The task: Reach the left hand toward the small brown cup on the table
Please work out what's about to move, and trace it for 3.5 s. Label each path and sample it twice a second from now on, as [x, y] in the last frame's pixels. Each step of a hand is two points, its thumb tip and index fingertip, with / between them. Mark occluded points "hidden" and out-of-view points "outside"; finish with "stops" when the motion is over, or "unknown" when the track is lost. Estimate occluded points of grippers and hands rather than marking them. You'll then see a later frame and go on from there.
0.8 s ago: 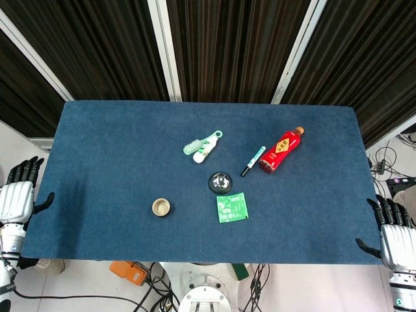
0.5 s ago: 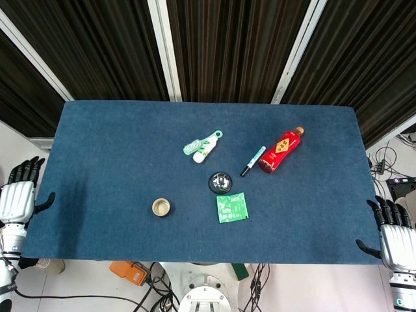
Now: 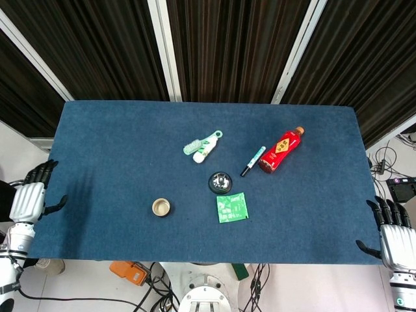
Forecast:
small brown cup: [161, 207] [161, 207] [161, 207] [161, 207] [161, 207] [161, 208] [158, 205] [154, 200]
left robot hand: [66, 196]/[57, 162] [104, 211]/[99, 174] [134, 222]/[134, 183] [150, 226]/[153, 189] [159, 225]/[163, 194] [162, 222]/[168, 200] [160, 218]/[167, 200] [156, 213]/[162, 194]

